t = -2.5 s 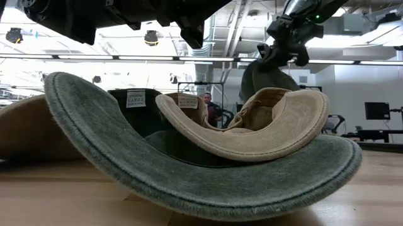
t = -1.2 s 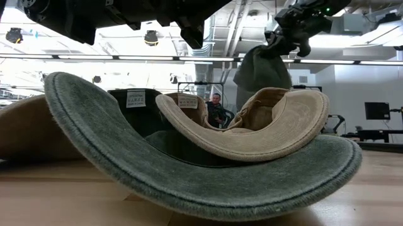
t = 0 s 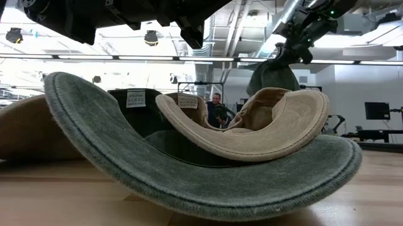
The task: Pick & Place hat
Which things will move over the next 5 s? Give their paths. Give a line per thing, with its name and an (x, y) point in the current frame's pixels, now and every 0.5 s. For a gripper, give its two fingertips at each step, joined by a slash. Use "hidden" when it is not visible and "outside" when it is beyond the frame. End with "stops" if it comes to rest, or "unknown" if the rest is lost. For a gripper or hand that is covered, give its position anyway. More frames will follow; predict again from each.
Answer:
dark green cap: (271, 95) (270, 101) (270, 106) (269, 112) (269, 110) (269, 108) (267, 105) (267, 112) stops
robot's right gripper: (269, 68)/(269, 68) (266, 62)/(266, 62) (271, 88)/(271, 88) (273, 88)/(273, 88) (273, 89)/(273, 89) (273, 80)/(273, 80) (274, 79)/(274, 79) (274, 89)/(274, 89) (270, 88)/(269, 88) (268, 87)/(267, 86) (272, 89)/(271, 89)

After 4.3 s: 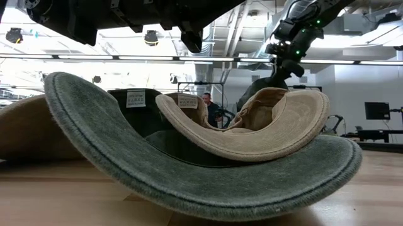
robot's right gripper: (268, 87)/(268, 87) (269, 88)/(268, 87) (272, 88)/(269, 88) (265, 72)/(264, 71) (272, 22)/(267, 30) outside outside outside/(324, 2) (245, 60)/(234, 78) (316, 26)/(299, 45) outside

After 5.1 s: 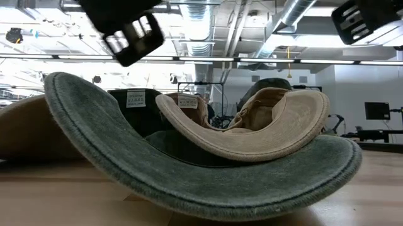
dark green cap: (198, 149) (198, 149) (198, 149) (198, 149) (198, 149) (198, 149) (198, 149) (213, 152) (221, 152) (231, 148) (238, 142)
tan cap: (242, 126) (242, 126) (242, 126) (242, 126) (242, 126) (242, 126) (242, 126) (247, 122) (250, 122) (254, 124) (254, 126)
robot's left gripper: outside (83, 12)/outside (102, 57)/(76, 46) (88, 61)/(59, 51) (81, 74)/(56, 67) (62, 83)/(38, 83) (104, 60)/(84, 63) (121, 102)/(104, 107) (117, 103)/(99, 107) (127, 98)/(109, 102) (138, 100)/(137, 100)
robot's right gripper: outside outside/(365, 4) outside outside/(318, 11) (313, 4)/(295, 23) outside/(286, 16) outside/(289, 15) outside/(293, 14) stops

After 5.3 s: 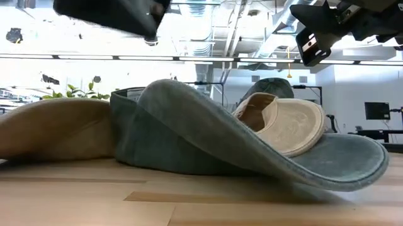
dark green cap: (236, 139) (236, 139) (233, 119) (229, 94) (216, 58) (192, 9) (225, 5) (228, 9) (204, 21) (181, 34) (158, 54)
tan cap: (252, 127) (252, 127) hidden hidden hidden (230, 133) (230, 133) (230, 133) (229, 134) stops
robot's left gripper: (149, 31)/(149, 31) outside (150, 85)/(130, 86) (165, 113)/(148, 119) outside outside outside outside outside (142, 7)/(141, 8) (67, 4)/(63, 4)
robot's right gripper: outside/(292, 11) outside/(290, 12) outside/(290, 13) outside/(290, 13) outside/(290, 12) outside/(289, 4) outside outside outside outside (251, 26)/(252, 42)

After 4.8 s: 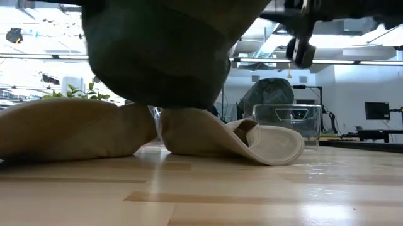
dark green cap: (167, 41) (145, 74) (151, 77) (154, 80) (170, 53) (186, 34) (203, 30) (220, 25) (236, 24) (236, 8) (212, 10)
tan cap: (227, 135) (227, 138) (222, 138) (211, 137) stops
robot's left gripper: outside/(101, 0) (68, 62)/(64, 63) (80, 63)/(76, 65) (82, 60)/(78, 62) (89, 33)/(71, 33) (122, 11)/(92, 9) outside outside outside outside outside
robot's right gripper: (252, 0)/(251, 14) (252, 48)/(257, 74) (229, 77)/(240, 112) (219, 106)/(220, 109) (224, 86)/(224, 87) (272, 28)/(272, 29) (297, 63)/(297, 63) (272, 77)/(273, 77) (280, 20)/(280, 20) outside (240, 12)/(240, 12)

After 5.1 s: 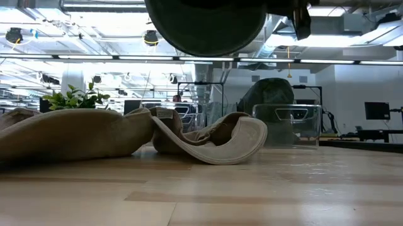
dark green cap: (206, 11) (219, 14) (217, 13) (215, 12) (206, 19) (202, 19) (200, 17) (205, 5) (208, 4) (208, 4) hidden
robot's right gripper: (238, 6)/(238, 6) (253, 9)/(253, 9) (252, 13)/(252, 13) (250, 6)/(250, 7) (240, 14)/(240, 14) (239, 13)/(239, 13) (236, 12)/(237, 13) outside outside outside outside

